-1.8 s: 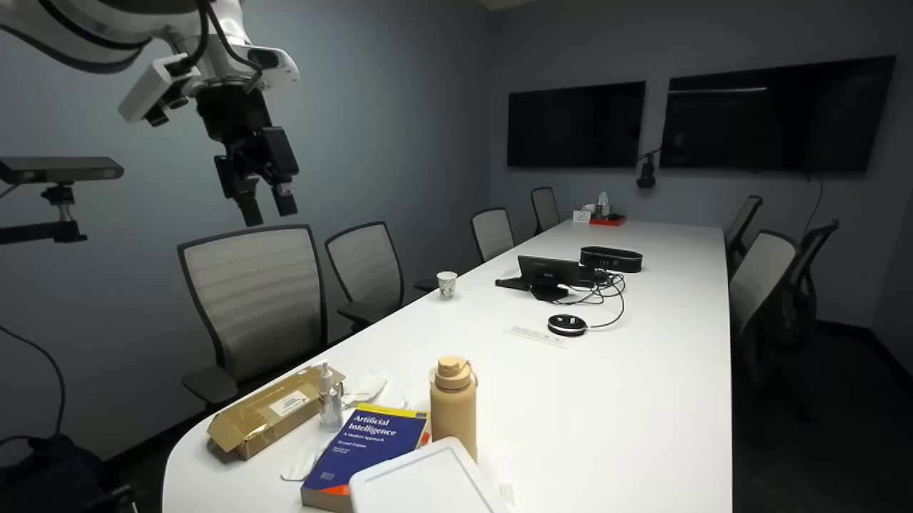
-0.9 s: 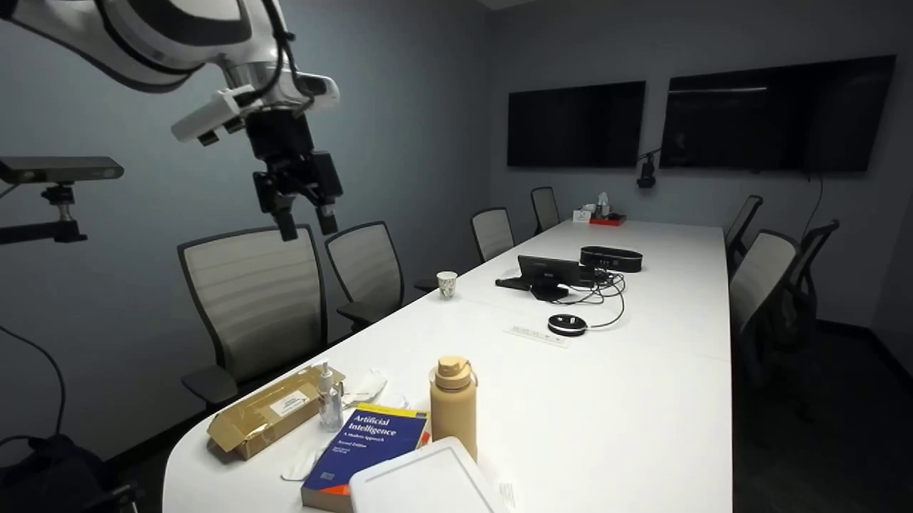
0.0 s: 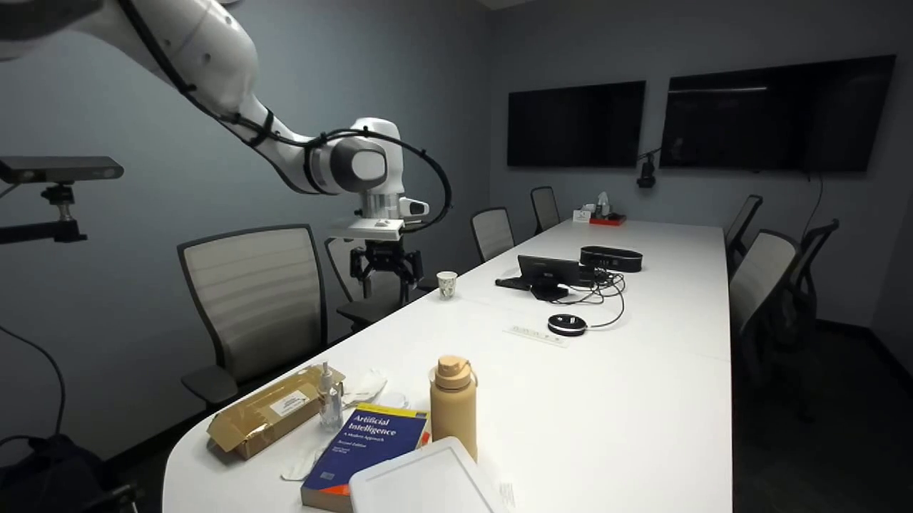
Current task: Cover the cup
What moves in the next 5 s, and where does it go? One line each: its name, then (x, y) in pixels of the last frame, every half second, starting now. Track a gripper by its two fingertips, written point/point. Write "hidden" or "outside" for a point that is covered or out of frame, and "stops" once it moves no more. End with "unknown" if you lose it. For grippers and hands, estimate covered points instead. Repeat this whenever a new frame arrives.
gripper: (408, 300)/(370, 297) (404, 331)/(370, 325) (401, 358)/(369, 350) (404, 381)/(374, 371) (417, 392)/(388, 382) (421, 400)/(392, 389) (410, 407)/(382, 395) (408, 410)/(384, 399) (406, 408)/(386, 400) (401, 405)/(395, 403) (399, 405)/(396, 404)

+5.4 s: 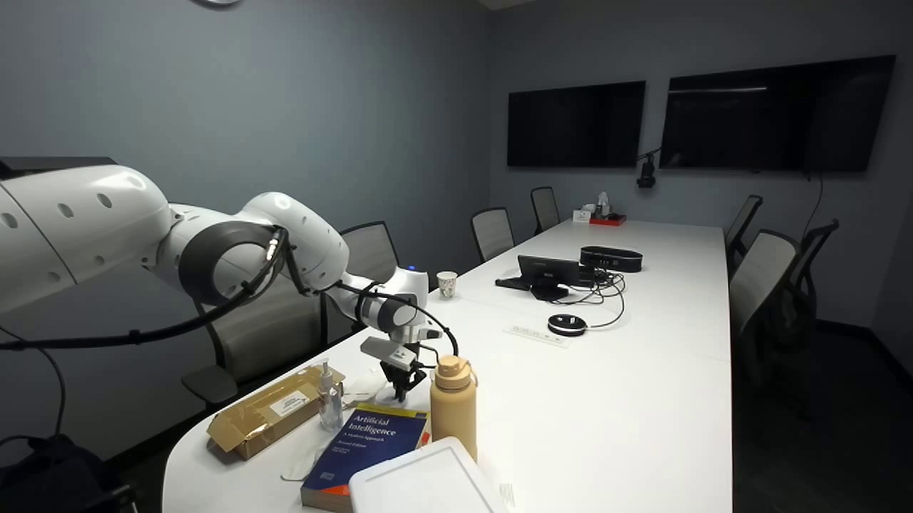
white cup lid: (388, 395) (402, 380) (415, 366) (428, 353) (431, 363) (434, 370) stops
gripper: (402, 399)/(399, 398) (403, 367)/(400, 366) (415, 342)/(413, 341) (442, 354)/(440, 352) (447, 368)/(445, 366) stops

